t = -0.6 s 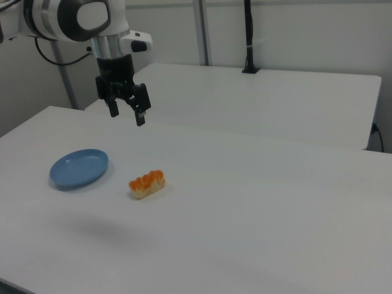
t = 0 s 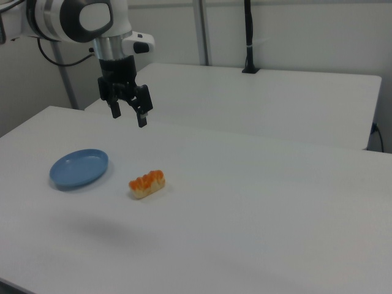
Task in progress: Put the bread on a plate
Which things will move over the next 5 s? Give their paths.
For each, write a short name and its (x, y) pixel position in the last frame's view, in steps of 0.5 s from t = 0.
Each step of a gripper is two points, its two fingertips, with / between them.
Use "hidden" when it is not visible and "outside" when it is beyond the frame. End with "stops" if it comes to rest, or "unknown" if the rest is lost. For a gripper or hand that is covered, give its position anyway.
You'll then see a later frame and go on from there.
orange-topped bread loaf: (147, 184) (147, 184) (147, 184) (147, 184) (147, 184) (147, 184) (147, 184) (147, 184) (144, 179) (133, 165) (118, 160)
gripper: (142, 125)/(118, 118) (142, 127)/(118, 119) (140, 129)/(116, 121) (140, 139)/(118, 129) (149, 151)/(132, 139) (149, 159)/(134, 146) (144, 181)/(131, 172) (150, 191)/(139, 182) (151, 189)/(146, 185) (142, 174)/(139, 171) (110, 159)/(108, 155)

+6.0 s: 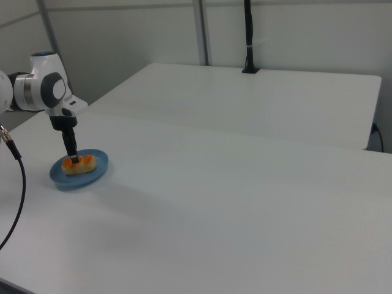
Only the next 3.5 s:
gripper: (75, 162)/(73, 150) (82, 158)/(74, 147) (111, 142)/(95, 135) (152, 138)/(131, 131) (153, 128)/(131, 120) (153, 133)/(129, 125) (141, 134)/(117, 126) (138, 131)/(114, 123)

